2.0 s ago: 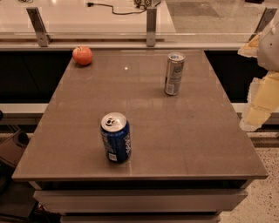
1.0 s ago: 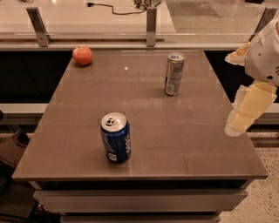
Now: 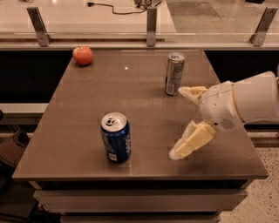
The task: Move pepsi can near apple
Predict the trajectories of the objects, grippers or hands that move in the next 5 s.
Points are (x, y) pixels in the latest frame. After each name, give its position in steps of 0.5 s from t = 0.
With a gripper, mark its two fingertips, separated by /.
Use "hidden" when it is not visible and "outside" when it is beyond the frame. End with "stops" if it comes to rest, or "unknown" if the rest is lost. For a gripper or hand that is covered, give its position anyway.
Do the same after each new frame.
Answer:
blue pepsi can: (116, 138) (116, 138) (116, 138) (116, 138) (116, 138) (116, 138) (116, 138) (115, 138) (113, 139) (111, 126) (108, 113)
robot gripper: (179, 90)/(172, 156) (161, 96)/(155, 161) (148, 99)/(147, 167) (139, 98)/(138, 166) (132, 100)/(128, 166) (125, 106)/(119, 164) (119, 120)/(110, 154) (118, 121)/(109, 153) (117, 122)/(108, 152) (114, 109)/(105, 138) (112, 97)/(102, 125)

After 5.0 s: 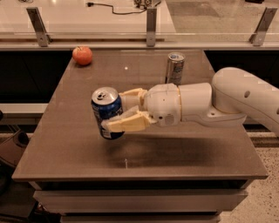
blue pepsi can: (108, 113) (102, 83) (93, 54) (95, 48) (104, 51) (103, 50) (99, 49) (94, 47) (92, 47) (90, 47) (93, 47)
robot gripper: (112, 97)/(102, 125) (105, 68)/(95, 92) (97, 41)/(85, 60) (99, 38)/(87, 53) (108, 44)/(95, 56) (106, 42)/(93, 54) (103, 41)/(89, 54) (97, 40)/(84, 52) (95, 40)/(82, 51) (93, 40)/(80, 51) (95, 41)/(83, 51)

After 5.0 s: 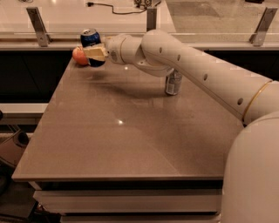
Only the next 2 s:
blue pepsi can: (93, 47) (98, 50) stops
robot gripper: (95, 41)/(83, 51) (100, 44)/(88, 53) stops

